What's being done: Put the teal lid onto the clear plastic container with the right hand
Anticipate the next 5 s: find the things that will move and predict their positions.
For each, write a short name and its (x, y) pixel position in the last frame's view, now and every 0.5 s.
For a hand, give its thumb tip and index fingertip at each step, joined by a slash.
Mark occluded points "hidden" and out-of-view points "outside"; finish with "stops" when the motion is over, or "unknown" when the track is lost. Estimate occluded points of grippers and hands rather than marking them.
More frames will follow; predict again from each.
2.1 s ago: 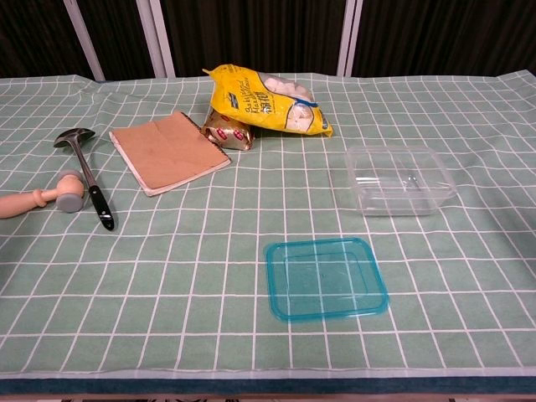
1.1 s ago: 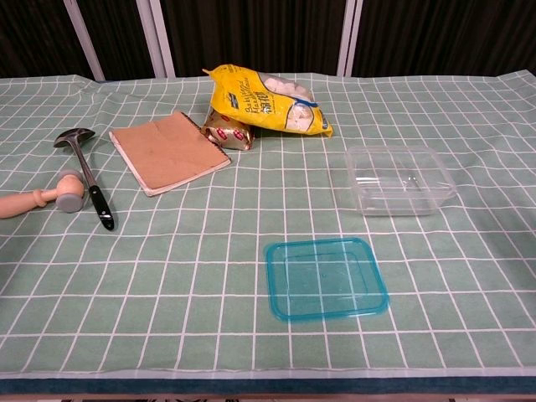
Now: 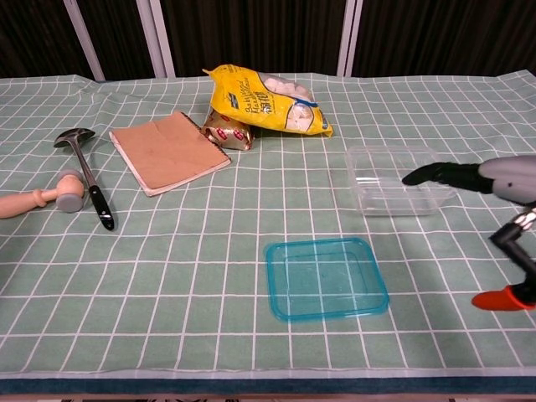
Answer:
right robot hand: (472, 301)/(403, 181) (379, 305)/(327, 198) (349, 311)/(306, 214) (338, 312)/(299, 219) (334, 318)/(295, 225) (327, 317)/(290, 225) (326, 319)/(289, 227) (328, 318)/(291, 228) (327, 320)/(291, 230) (325, 321)/(294, 231) (324, 320)/(297, 234)

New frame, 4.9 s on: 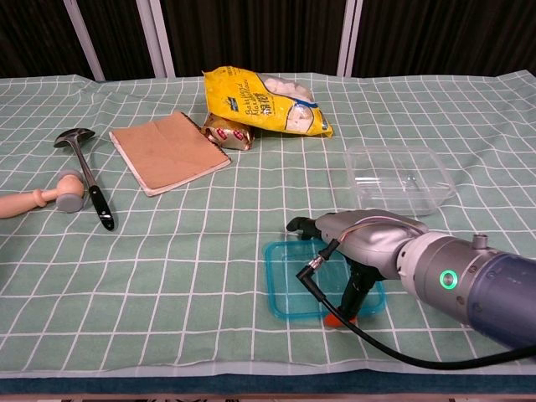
teal plastic lid: (323, 277) (323, 276) (321, 275) (319, 273) (317, 267) (322, 263) (354, 217) (399, 149) (400, 128) (403, 123) (414, 136)
right robot hand: (324, 320)/(296, 233) (323, 318)/(301, 236) (318, 314)/(302, 236) (318, 313)/(301, 234) (317, 307)/(299, 227) (324, 304)/(303, 220) (356, 260)/(332, 173) (398, 183)/(378, 115) (400, 154)/(379, 100) (406, 147)/(380, 98) (420, 157)/(393, 112)

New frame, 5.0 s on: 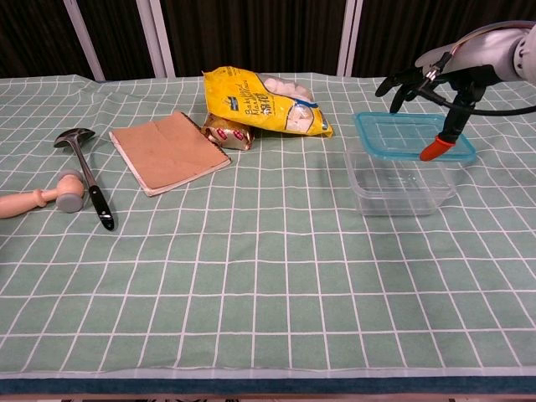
teal plastic lid: (414, 136) (407, 157) (406, 162) (405, 165) (403, 167) (402, 165) (401, 168) (398, 170) stops
right robot hand: (420, 157)/(393, 112) (416, 180)/(387, 133) (415, 184)/(386, 137) (412, 187)/(385, 140) (410, 188)/(383, 142) (408, 187)/(383, 141) (407, 190)/(381, 143) (403, 192)/(378, 144) (400, 192)/(376, 145) stops

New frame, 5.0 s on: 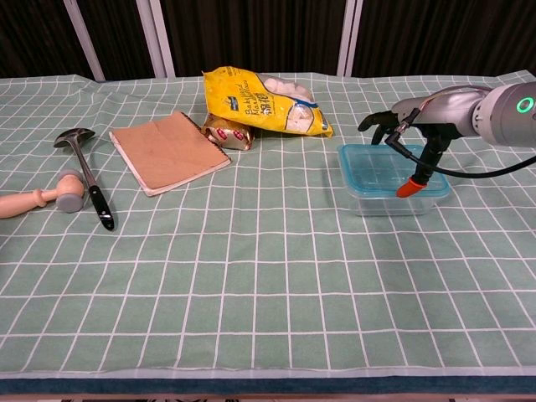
right robot hand: (397, 194)/(374, 144) (401, 192)/(364, 130) (402, 177)/(368, 114) (397, 128)/(383, 110) (403, 95)/(400, 98) (410, 107)/(409, 111) (424, 118)/(424, 119) (442, 136)/(442, 139) (423, 140)/(424, 142) (414, 147)/(415, 150) (414, 152)/(415, 155)

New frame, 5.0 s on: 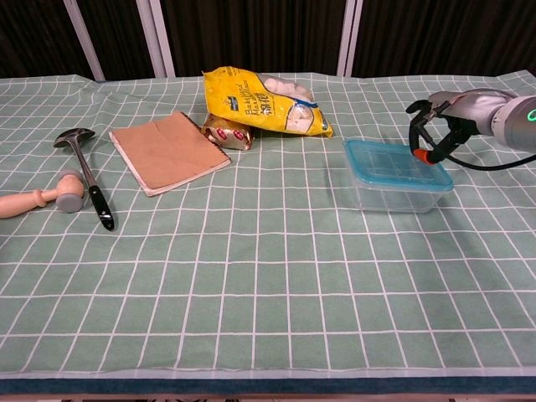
right robot hand: (414, 152)/(415, 155) (409, 155)/(410, 157) (405, 152)/(406, 156) (395, 140)/(395, 142) (366, 176)/(366, 178) (354, 179)/(354, 182) (363, 183)/(363, 184) (364, 186)/(364, 189) (364, 188)/(364, 191) (374, 146)/(374, 148) (362, 137)/(362, 140)

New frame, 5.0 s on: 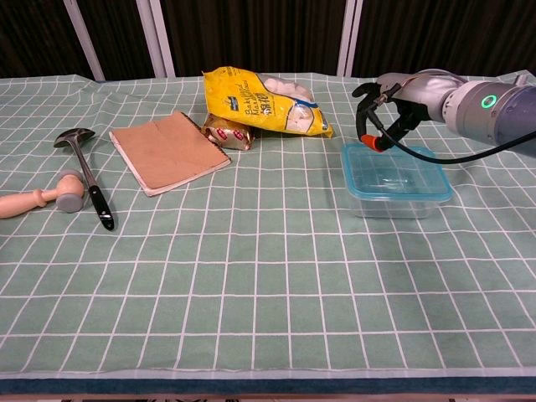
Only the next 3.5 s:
right robot hand: (362, 137)/(362, 140) (361, 143)/(362, 145) (359, 149)/(360, 152) (361, 151)/(362, 154) (363, 155)/(364, 157) (363, 157)/(364, 159) (363, 154)/(361, 155) outside

